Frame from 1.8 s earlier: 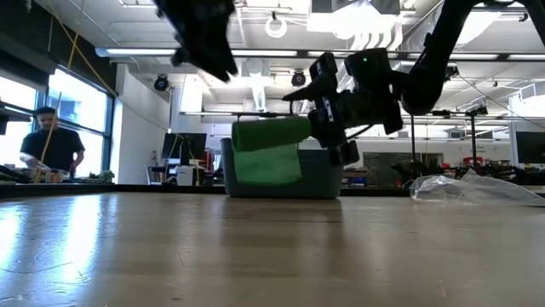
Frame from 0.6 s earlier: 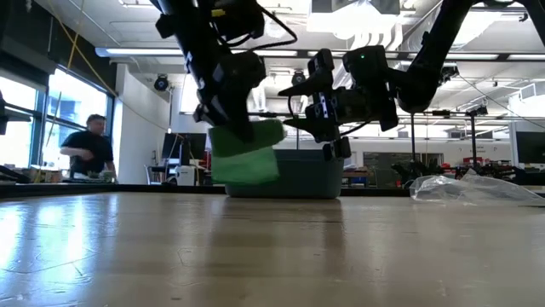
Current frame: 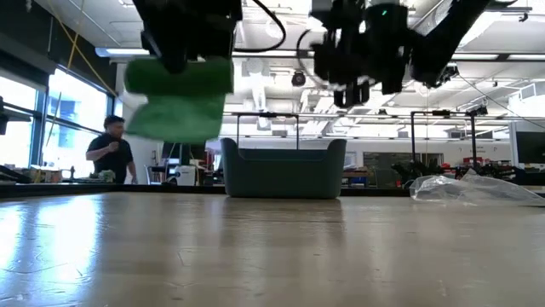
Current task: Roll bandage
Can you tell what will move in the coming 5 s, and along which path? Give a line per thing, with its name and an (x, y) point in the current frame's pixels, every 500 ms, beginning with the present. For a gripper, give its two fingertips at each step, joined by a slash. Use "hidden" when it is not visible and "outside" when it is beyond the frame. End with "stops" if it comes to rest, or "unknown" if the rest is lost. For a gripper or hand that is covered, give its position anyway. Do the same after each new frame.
green bandage roll: (178, 96) (190, 175) (180, 189) stops
clear plastic bag: (473, 190) (473, 190) (473, 190) (473, 190) (473, 190) (453, 192) (446, 192) (436, 191) (382, 165) (316, 86) (269, 59)
left gripper: (175, 74)/(181, 68) (187, 181)/(189, 176) (172, 195)/(176, 191) (177, 148)/(182, 140) (192, 128)/(205, 116) (193, 127)/(207, 114) (193, 126)/(207, 113) (224, 106)/(235, 87) (249, 70)/(258, 56) (275, 14)/(274, 10) (286, 10)/(280, 3)
right gripper: (312, 45)/(315, 71) (322, 15)/(329, 46) (325, 2)/(324, 31) (355, 20)/(356, 41) (454, 135)/(465, 119) (430, 143)/(451, 141) (502, 171)/(512, 164) (484, 201)/(489, 198) (415, 164)/(420, 162) (344, 63)/(349, 59) (298, 38)/(301, 30)

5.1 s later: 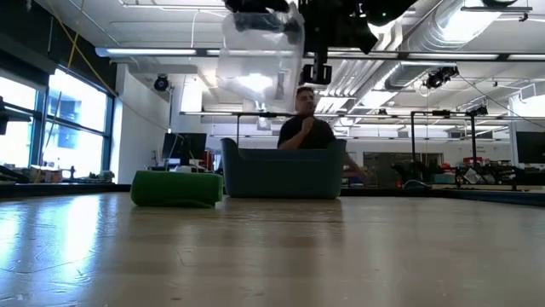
clear plastic bag: (261, 56) (264, 56) hidden hidden hidden (313, 4) (320, 3) (324, 3) (325, 5) stops
left gripper: (287, 12)/(281, 3) (276, 50)/(280, 37) outside outside outside outside outside outside outside outside outside
right gripper: (290, 38)/(293, 29) (287, 25)/(288, 16) outside outside outside (332, 11)/(334, 5) stops

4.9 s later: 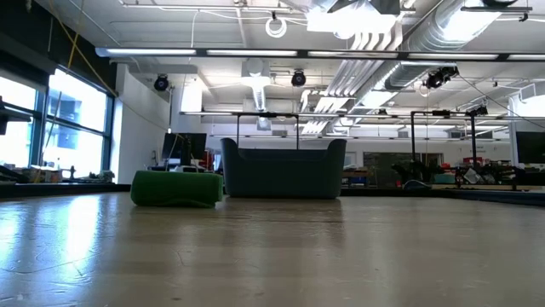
clear plastic bag: (325, 9) (319, 9) (279, 7) (278, 5) (277, 4) (275, 9) (278, 9) (281, 4) (267, 30) (282, 119) (294, 190)
right gripper: (328, 13)/(330, 7) (331, 12)/(334, 6) (313, 12)/(318, 6) outside outside outside outside outside outside outside (333, 81)/(330, 57)

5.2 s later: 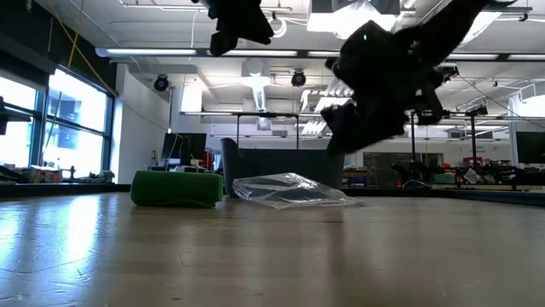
clear plastic bag: (294, 190) (287, 181) (285, 138) (263, 71) (323, 129) (368, 170) (399, 192) (398, 180) (348, 119) (286, 42) (284, 30)
left gripper: (269, 44)/(273, 34) (271, 40)/(274, 31) outside (264, 6)/(266, 0) (265, 16)/(270, 3) (258, 33)/(263, 19) (249, 48)/(254, 33) (258, 34)/(262, 20) (271, 15)/(274, 2) outside (285, 6)/(282, 1)
right gripper: (330, 157)/(328, 147) (322, 189)/(311, 183) (289, 88)/(292, 82) (286, 25)/(288, 18) (284, 16)/(292, 2) (384, 87)/(402, 71) (477, 171)/(506, 158) (433, 187)/(458, 188) (361, 97)/(364, 93) (306, 10)/(309, 7) (306, 0)/(308, 0)

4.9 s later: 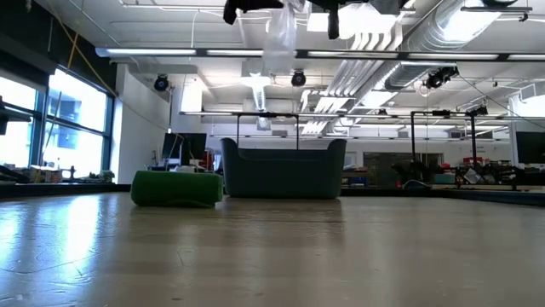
green bandage roll: (177, 188) (177, 188) (177, 188) (177, 188) (177, 188) (173, 174) (167, 156) (192, 23) hidden hidden hidden
clear plastic bag: (282, 32) (295, 22) (268, 44) (219, 56) (148, 69) (115, 61) (92, 47) (90, 36) (170, 38) (123, 14) (142, 7)
left gripper: (284, 7)/(281, 2) (290, 3)/(286, 0) (255, 24)/(259, 20) (211, 39)/(215, 35) (141, 43)/(147, 41) outside outside outside (158, 8)/(166, 5) outside outside
right gripper: (305, 0)/(307, 0) (310, 0)/(313, 0) (295, 38)/(297, 35) (289, 26)/(287, 8) (243, 89)/(248, 65) (211, 121)/(215, 99) (186, 140)/(186, 123) (196, 31)/(194, 17) outside outside outside

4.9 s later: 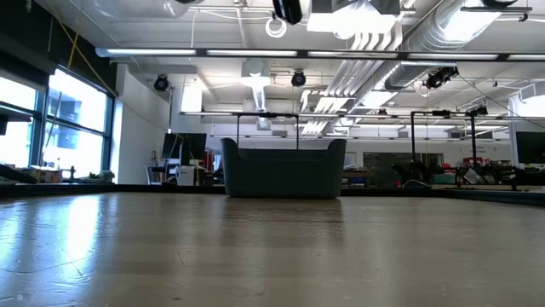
green bandage roll: hidden hidden (182, 7) hidden (230, 11) (240, 19) (243, 26) (268, 16) (259, 63) (251, 68) (244, 31)
clear plastic bag: (141, 6) (150, 9) (143, 16) (181, 14) (199, 16) (219, 28) (224, 32) (271, 31) (263, 55) (254, 53) (248, 34)
left gripper: outside outside outside (181, 10)/(192, 9) (188, 22)/(199, 18) (222, 14)/(229, 7) (236, 19)/(240, 8) (245, 20)/(243, 12) (248, 28)/(249, 22) (248, 24)/(250, 20) (244, 6)/(245, 4)
right gripper: outside outside (189, 13)/(185, 3) outside (242, 9)/(238, 0) (255, 16)/(253, 2) (264, 30)/(265, 4) (290, 8)/(292, 1) (289, 26)/(291, 22) (284, 17)/(287, 13) (272, 3)/(275, 2)

